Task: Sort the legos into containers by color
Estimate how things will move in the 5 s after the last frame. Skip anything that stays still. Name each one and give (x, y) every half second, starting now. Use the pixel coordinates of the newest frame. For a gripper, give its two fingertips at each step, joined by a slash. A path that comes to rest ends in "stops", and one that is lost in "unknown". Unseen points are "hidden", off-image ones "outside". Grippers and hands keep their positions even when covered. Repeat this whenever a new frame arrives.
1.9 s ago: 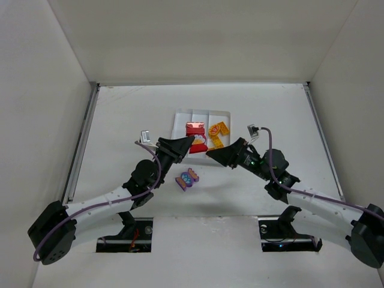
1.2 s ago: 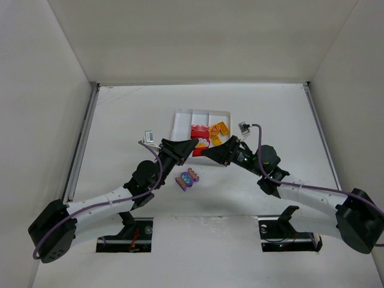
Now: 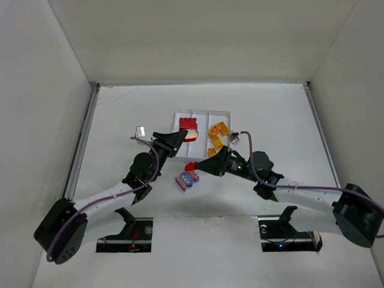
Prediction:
small red lego brick: (192, 166) (194, 150) (195, 143) (195, 138) stops
red oval flower lego: (190, 135) (180, 134) (183, 148) (189, 165) (197, 170) (203, 170) (204, 170) (205, 170) (201, 157) (202, 130) hidden
red rectangular lego brick: (188, 126) (177, 125) (183, 140) (191, 156) (200, 161) (206, 160) (207, 160) (208, 160) (216, 150) (225, 149) (229, 153)
red scalloped lego piece: (188, 121) (177, 118) (184, 133) (194, 150) (203, 155) (209, 155) (210, 155) (211, 154) (219, 146) (228, 145) (233, 149)
robot's left gripper: (184, 133)/(186, 130) (170, 130)/(172, 127) (180, 151)/(183, 149) (185, 160)/(187, 159) (193, 164)/(195, 164) (199, 162)/(200, 162) (201, 163)/(201, 163) (201, 162)/(202, 163) (199, 160)/(200, 160) (196, 123)/(202, 121) (199, 119)/(205, 118)
robot's right gripper: (194, 164)/(195, 165) (198, 150)/(201, 151) (199, 137)/(205, 138) (200, 133)/(213, 135) (211, 142)/(218, 143) (209, 152)/(211, 151) (208, 153)/(209, 152) (206, 155)/(206, 154) (219, 140)/(220, 140) (224, 145)/(226, 145) (229, 148)/(232, 148)

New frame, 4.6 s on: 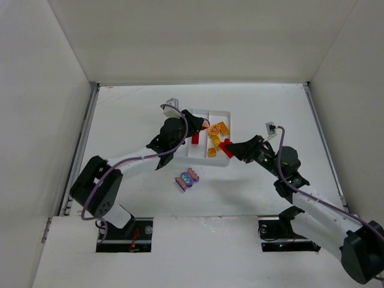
red rectangular lego brick: (226, 149) (230, 154) (229, 154) (224, 150) (220, 147) (220, 146) (218, 147) stops
red scalloped lego piece: (230, 146) (233, 150) (233, 151) (228, 146) (224, 144) (223, 143) (221, 143) stops
robot's left gripper: (196, 121)/(203, 119) (198, 119)/(205, 118) (193, 124)/(203, 121) (204, 141)/(209, 136) (210, 140)/(213, 135) (213, 142)/(216, 138) (215, 141)/(216, 137) (210, 143)/(212, 140) stops
robot's right gripper: (225, 145)/(228, 145) (229, 149)/(232, 148) (228, 149)/(231, 150) (224, 144)/(226, 146) (219, 142)/(221, 144) (218, 141)/(220, 143) (218, 140)/(220, 142) (218, 139)/(220, 142) (217, 139)/(220, 143) (215, 141)/(217, 144) (219, 140)/(220, 142)

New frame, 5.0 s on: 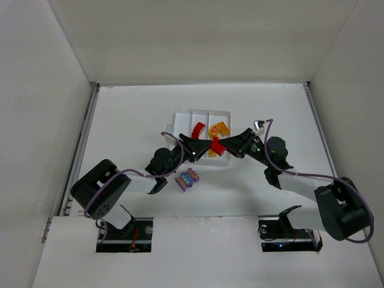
red rectangular lego brick: (217, 148) (209, 155) (199, 134) (200, 133) hidden hidden (200, 118) stops
red scalloped lego piece: (220, 144) (230, 133) (231, 134) (235, 138) (235, 142) (231, 147) (220, 146) hidden (196, 149) stops
robot's left gripper: (210, 144)/(211, 141) (202, 150)/(204, 147) (190, 130)/(195, 127) (194, 127)/(201, 127) (199, 109)/(206, 109) (194, 109)/(204, 109) (184, 110)/(195, 108) (166, 151)/(177, 148) (168, 166)/(179, 165) (169, 174)/(180, 173) (167, 183)/(177, 182)
robot's right gripper: (220, 140)/(220, 142) (230, 130)/(230, 132) (230, 131)/(232, 133) (234, 135)/(236, 137) (235, 140)/(237, 142) (230, 144)/(233, 146) (214, 141)/(218, 143) (201, 139)/(206, 140) (200, 136)/(208, 139) (191, 171)/(202, 169) (189, 179)/(200, 176)

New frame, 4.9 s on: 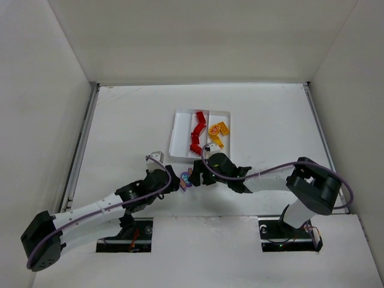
purple oval lego with blue flower: (187, 179) (185, 181) (185, 181) (182, 178) (182, 174) (181, 173) (182, 172) (185, 173) hidden hidden (185, 175)
purple lego with orange pattern: (181, 184) (179, 184) (178, 185) (176, 180) (175, 173) (174, 171) (174, 171) (180, 169) (186, 169) stops
robot's left gripper: (168, 181)/(179, 179) (165, 182)/(175, 181) (166, 181)/(176, 179) (167, 181)/(178, 178) (164, 177)/(175, 174) (166, 170)/(175, 164) (169, 172)/(176, 165) (170, 173)/(176, 164) (171, 174)/(176, 164) (170, 174)/(176, 165) (172, 177)/(178, 167)
robot's right gripper: (189, 179)/(202, 176) (188, 181)/(197, 179) (193, 183)/(199, 181) (189, 182)/(194, 180) (188, 181)/(190, 180) (188, 179)/(190, 178) (188, 180)/(189, 179) (187, 179)/(188, 179) (183, 177)/(192, 173) (186, 184)/(201, 177) (186, 183)/(198, 176)

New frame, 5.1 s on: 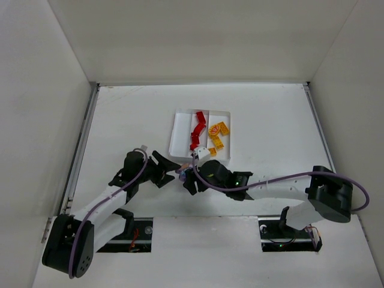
purple lego with orange pattern: hidden hidden hidden hidden (189, 177) (185, 161) (181, 144) (178, 134) stops
purple oval lego with blue flower: (185, 175) (183, 174) (181, 173) (175, 168) (167, 160) (167, 161) (167, 161) (169, 161) (176, 159) (184, 156) (186, 156)
purple lego with orange pattern: (182, 168) (180, 167) (178, 166) (172, 162) (161, 154) (161, 155) (161, 156) (163, 155) (170, 153) (178, 151) (179, 151)
robot's left gripper: (174, 176)/(180, 166) (178, 176)/(183, 166) (180, 173)/(183, 168) (175, 169)/(178, 164) (164, 160)/(166, 155) (163, 160)/(165, 155) (163, 161)/(165, 156) (164, 161)/(166, 156) (172, 154)/(174, 148) (183, 156)/(183, 150) (185, 157)/(186, 151)
robot's right gripper: (184, 184)/(195, 176) (181, 188)/(191, 179) (180, 183)/(189, 175) (177, 180)/(186, 173) (184, 178)/(193, 171) (175, 136)/(187, 133) (178, 130)/(192, 127) (185, 129)/(193, 127) (180, 164)/(192, 156) (177, 166)/(190, 155) (176, 165)/(189, 155)

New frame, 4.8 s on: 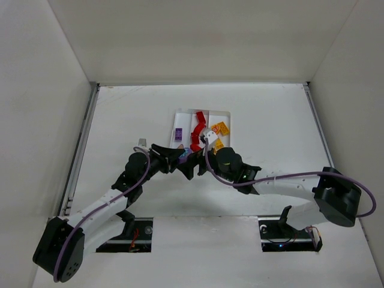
purple oval lego with blue flower: (185, 155) (186, 156) (186, 156) (186, 155) (187, 156) (189, 158) (194, 159) hidden hidden (184, 124) (182, 122)
purple lego with orange pattern: (179, 151) (180, 151) (182, 152) (182, 151) (183, 153) (184, 156) (175, 154) (169, 152) (168, 154) (169, 155) (173, 149)
robot's left gripper: (184, 156)/(184, 150) (186, 158)/(187, 152) (186, 158)/(187, 152) (186, 160)/(187, 151) (183, 160)/(184, 152) (183, 160)/(184, 155) (172, 155)/(173, 150) (167, 154)/(169, 149) (166, 157)/(169, 152) (167, 158)/(170, 153) (170, 152)/(174, 147)
robot's right gripper: (177, 166)/(190, 155) (177, 165)/(189, 155) (178, 163)/(189, 155) (178, 162)/(189, 154) (180, 162)/(191, 154) (182, 164)/(192, 157) (187, 164)/(197, 157) (176, 138)/(188, 135) (176, 123)/(189, 123) (176, 119)/(190, 120) (197, 123)/(199, 123)

